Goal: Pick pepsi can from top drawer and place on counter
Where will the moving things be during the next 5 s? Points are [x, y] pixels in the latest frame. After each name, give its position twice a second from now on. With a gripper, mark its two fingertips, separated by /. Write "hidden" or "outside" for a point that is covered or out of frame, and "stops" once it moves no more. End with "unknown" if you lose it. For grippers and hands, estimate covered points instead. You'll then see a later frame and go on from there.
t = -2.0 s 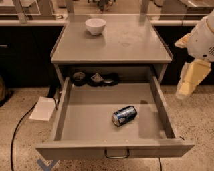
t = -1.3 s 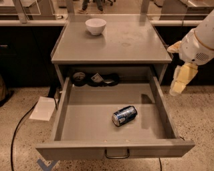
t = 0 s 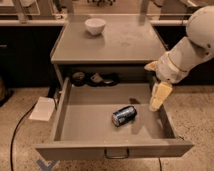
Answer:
blue pepsi can: [125, 116] [125, 116] [125, 116] [125, 116] [125, 116] [125, 116] [125, 116] [125, 116] [125, 116] [126, 113] [127, 99]
robot gripper with yellow fingers: [152, 110]/[145, 67] [141, 114]/[131, 75] [137, 119]/[128, 81] [135, 122]/[126, 85] [130, 126]/[121, 89] [127, 130]/[118, 95] [126, 133]/[118, 101] [124, 132]/[118, 105] [122, 127]/[118, 107] [122, 120]/[120, 105] [124, 106]/[120, 91]

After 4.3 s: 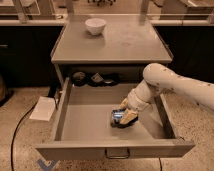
blue pepsi can: [124, 116] [127, 104] [127, 88] [123, 69] [121, 60] [119, 55] [118, 51] [114, 50] [118, 38] [123, 27] [127, 29]
robot gripper with yellow fingers: [121, 123]/[119, 108] [123, 111]/[120, 97] [124, 95]/[120, 79] [120, 76]/[115, 61] [118, 67]/[113, 52] [117, 63]/[112, 47] [116, 58]/[111, 43] [113, 56]/[107, 43] [116, 45]/[111, 31] [120, 34]/[116, 20] [123, 35]/[121, 22]

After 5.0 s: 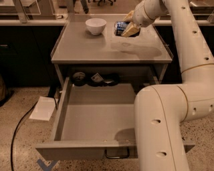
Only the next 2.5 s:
blue pepsi can: [127, 29] [126, 36] [127, 44] [126, 45] [126, 45] [126, 47]
robot gripper with yellow fingers: [123, 35]/[121, 22] [122, 41]/[121, 28] [122, 49]/[122, 36] [121, 50]/[121, 37] [121, 50]/[121, 37] [122, 53]/[122, 38]

